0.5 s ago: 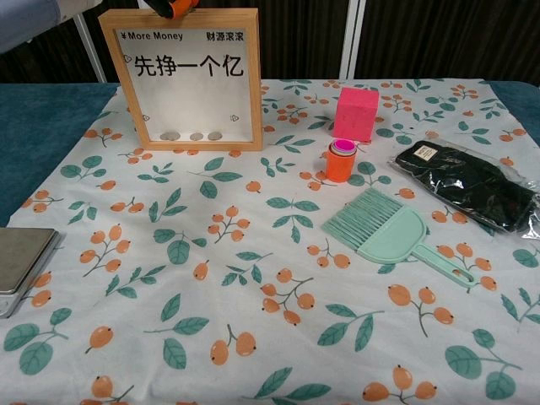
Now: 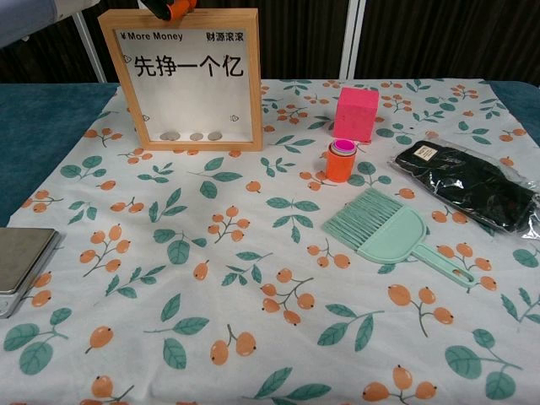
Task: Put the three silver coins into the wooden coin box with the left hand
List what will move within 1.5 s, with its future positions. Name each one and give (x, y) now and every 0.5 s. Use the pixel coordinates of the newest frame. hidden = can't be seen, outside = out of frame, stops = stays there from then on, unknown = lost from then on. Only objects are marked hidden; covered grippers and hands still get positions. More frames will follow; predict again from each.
silver coin: (191, 8) (192, 35) (202, 134) (200, 136)

